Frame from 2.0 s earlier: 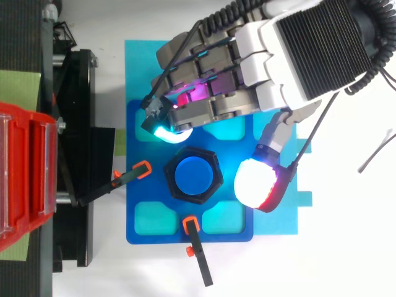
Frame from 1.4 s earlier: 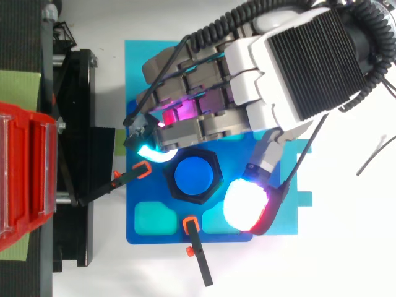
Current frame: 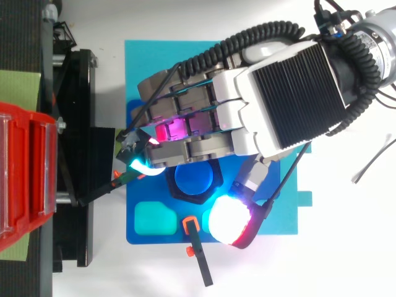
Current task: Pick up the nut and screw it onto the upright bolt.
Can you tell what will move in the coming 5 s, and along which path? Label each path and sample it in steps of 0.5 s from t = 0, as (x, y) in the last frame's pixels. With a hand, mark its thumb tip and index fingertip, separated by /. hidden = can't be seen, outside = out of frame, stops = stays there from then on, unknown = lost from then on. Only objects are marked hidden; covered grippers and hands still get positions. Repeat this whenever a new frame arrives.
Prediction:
five-fingered robot hand: (226, 225)/(146, 166) (230, 215)/(153, 157) (233, 205)/(160, 149) (235, 200)/(158, 147) (235, 218)/(121, 168) (234, 237)/(120, 190) (236, 240)/(129, 193) (237, 231)/(143, 185) (239, 222)/(152, 176) (244, 215)/(154, 166) (247, 216)/(152, 167)

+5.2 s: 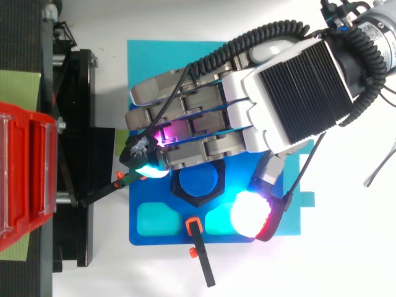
five-fingered robot hand: (248, 219)/(150, 170) (253, 214)/(152, 166) (257, 209)/(154, 163) (261, 196)/(160, 150) (263, 188)/(166, 142) (264, 186)/(169, 139) (264, 185)/(172, 138) (267, 183)/(177, 134) (284, 171)/(189, 118) (300, 159)/(200, 101) (355, 144)/(248, 69)

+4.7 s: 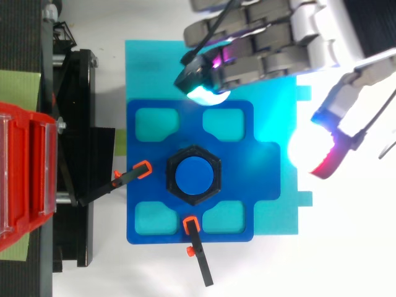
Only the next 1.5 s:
five-fingered robot hand: (307, 155)/(204, 95) (387, 137)/(277, 52) (395, 105)/(308, 30) outside

